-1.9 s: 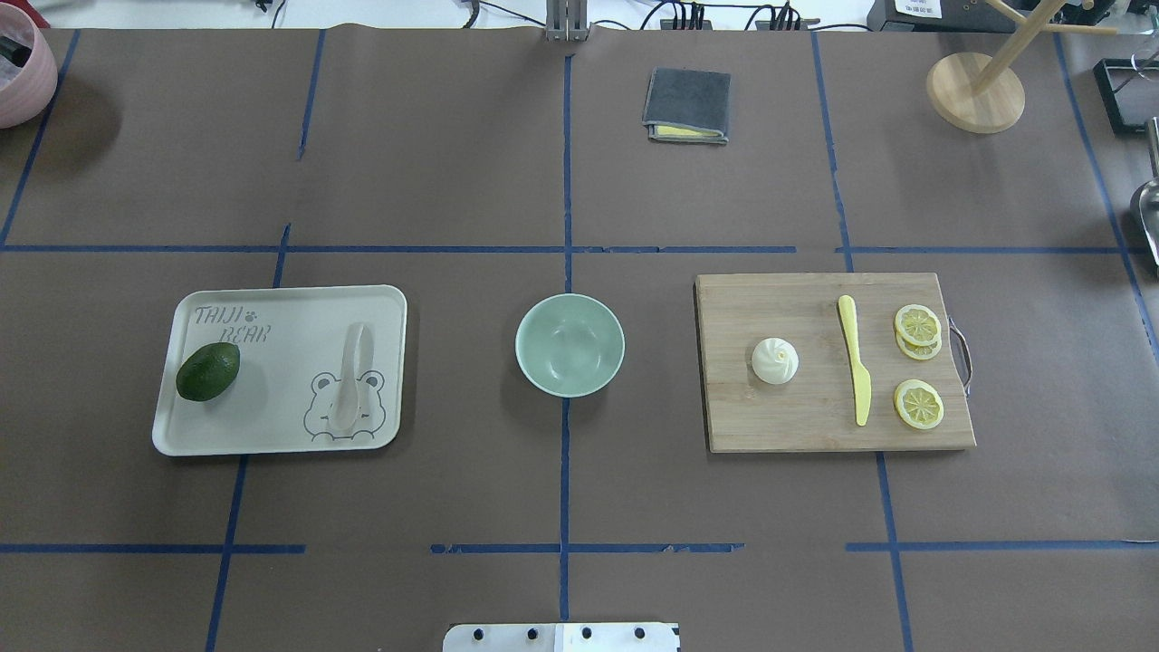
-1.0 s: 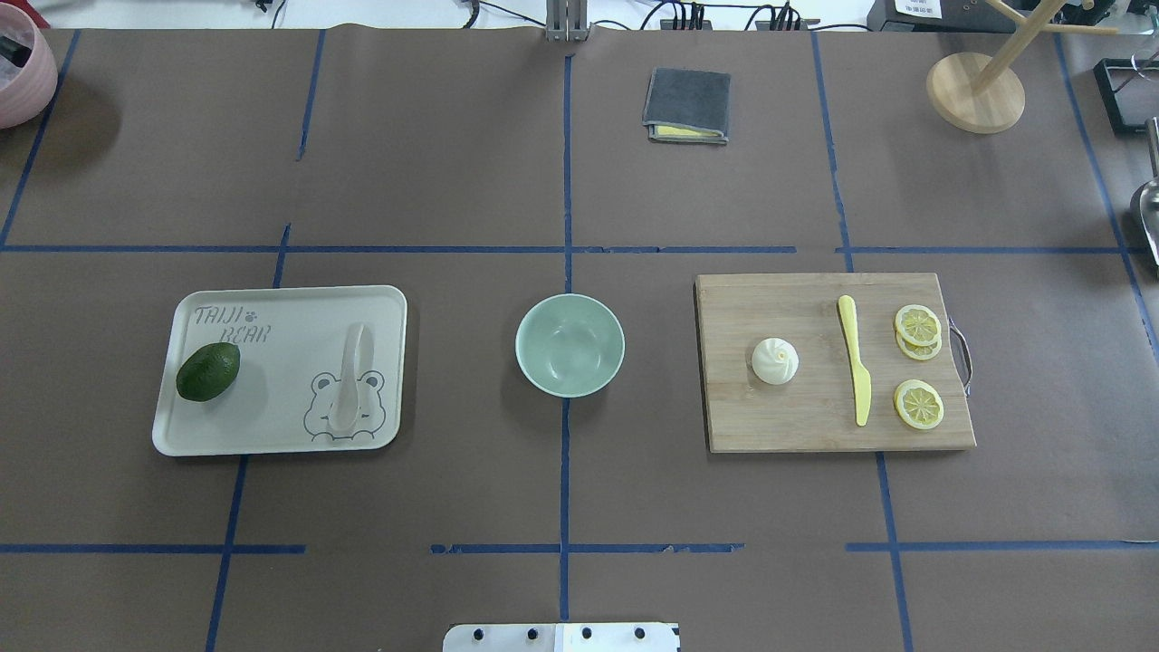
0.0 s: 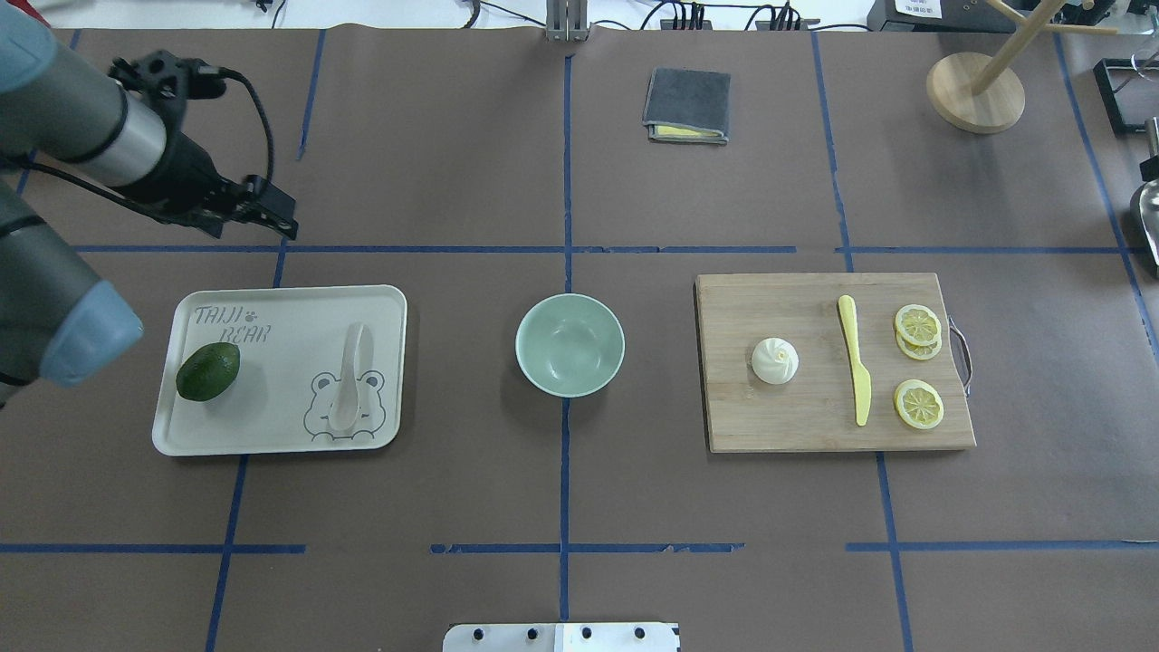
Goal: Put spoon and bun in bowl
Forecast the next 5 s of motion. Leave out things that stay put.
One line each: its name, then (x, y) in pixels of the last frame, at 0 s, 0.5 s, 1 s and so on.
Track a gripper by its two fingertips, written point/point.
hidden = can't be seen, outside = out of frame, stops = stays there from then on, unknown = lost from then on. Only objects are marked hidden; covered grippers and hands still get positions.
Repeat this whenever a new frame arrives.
white ceramic spoon: (350, 380) (350, 380) (350, 380) (350, 380) (350, 380) (350, 380) (347, 380) (341, 385) (342, 382) (377, 359) (412, 339)
robot's left gripper: (215, 226)/(284, 229) (305, 300)/(370, 299) (318, 327)/(380, 325) (323, 340)/(379, 340) (330, 349)/(380, 349) (335, 354)/(376, 354) (344, 356)/(365, 355) (343, 357)/(355, 357) (339, 353)/(351, 353) (359, 325)/(372, 324) (400, 302)/(413, 300)
robot's right gripper: (1156, 174)/outside (1064, 191)/(1127, 193) (989, 193)/(1052, 198) (934, 197)/(998, 204) (897, 201)/(962, 208) (874, 219)/(938, 224) (858, 225)/(922, 228) (847, 228)/(912, 231) (810, 247)/(876, 249) (745, 312)/(811, 309) (745, 340)/(810, 335)

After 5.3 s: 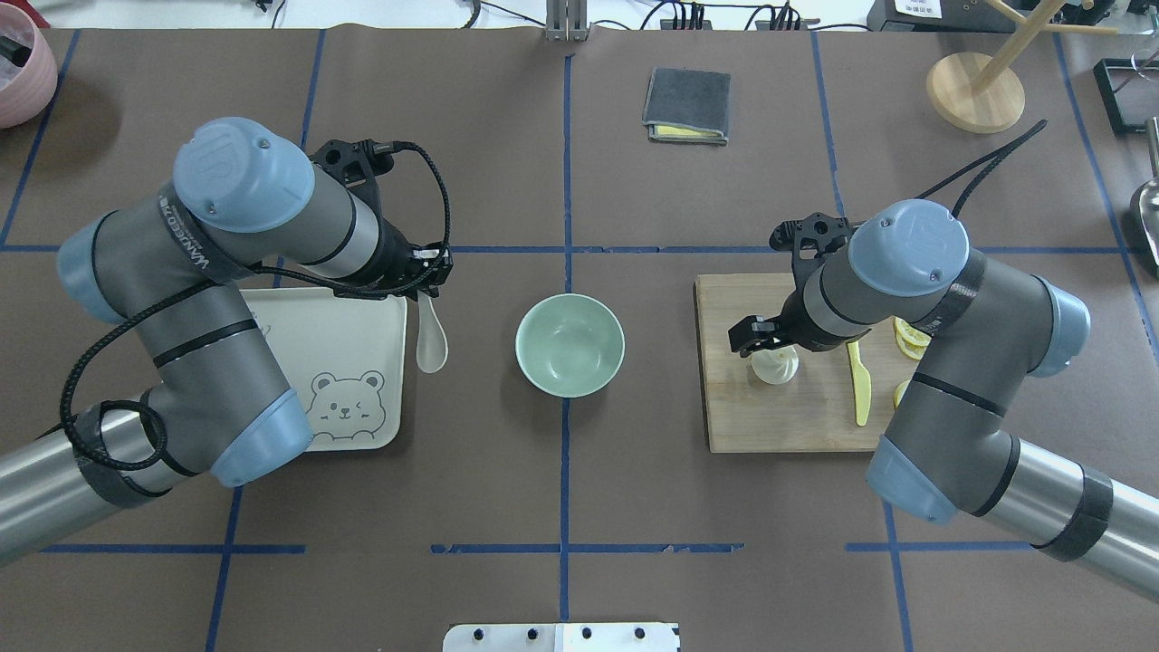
white ceramic spoon: (429, 331) (456, 318) (487, 307) (518, 320) (549, 333) (560, 336) stops
white steamed bun: (775, 360) (776, 361) (779, 364) (779, 360) (780, 356) (770, 351) (728, 347) (633, 350) (571, 346) (558, 336) (566, 329)
robot's left gripper: (419, 294)/(432, 291) (445, 282)/(457, 278) (478, 269)/(490, 264) (524, 270)/(536, 264) (543, 288)/(554, 283) (517, 296)/(569, 273) (427, 254)/(493, 236) (290, 178)/(362, 177) (165, 136)/(242, 149) (78, 114)/(157, 136) outside/(46, 104)
robot's right gripper: (744, 349)/(808, 344) (749, 357)/(807, 352) (769, 356)/(788, 355) (772, 356)/(784, 355) (777, 350)/(785, 349) (765, 342)/(773, 341) (688, 336)/(696, 336) (603, 344)/(611, 344) (562, 332)/(570, 331) (550, 324)/(558, 323) (526, 321)/(575, 318)

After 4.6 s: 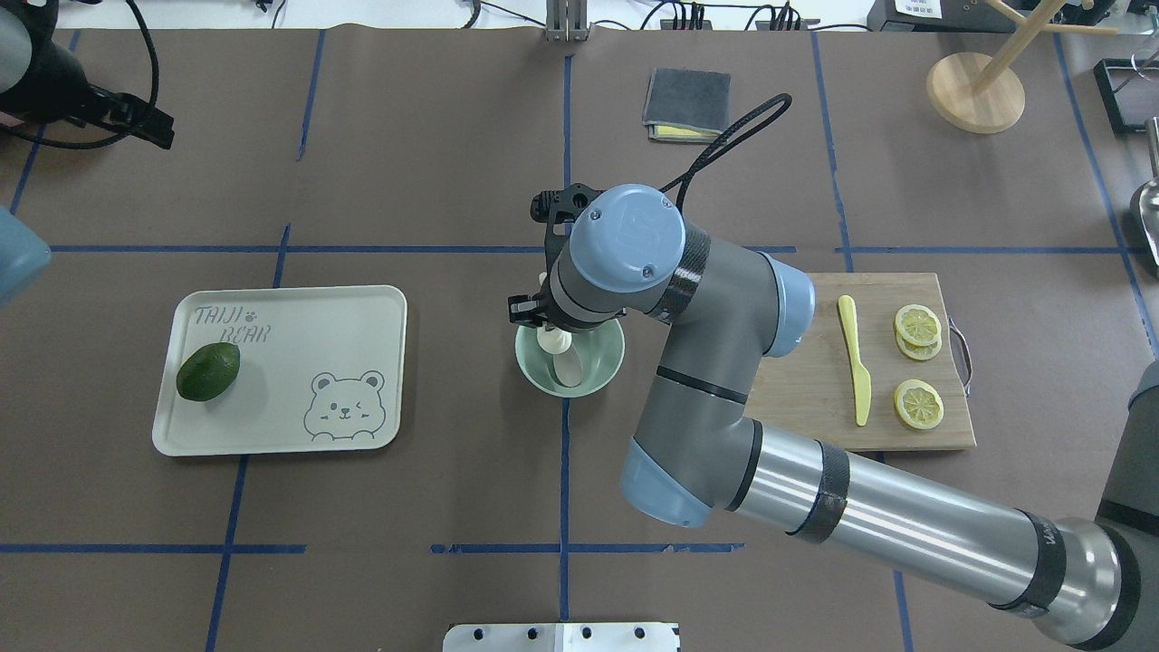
white steamed bun: (556, 335) (568, 329) (579, 334) stops
robot's left gripper: (69, 110)/(150, 134) outside/(25, 99) outside outside outside outside outside outside stops
robot's right gripper: (550, 324)/(557, 323) (522, 320)/(579, 316) (511, 316)/(583, 312) (526, 320)/(603, 316) (653, 284)/(737, 279) (868, 226)/(951, 211) (1109, 222)/outside outside outside stops

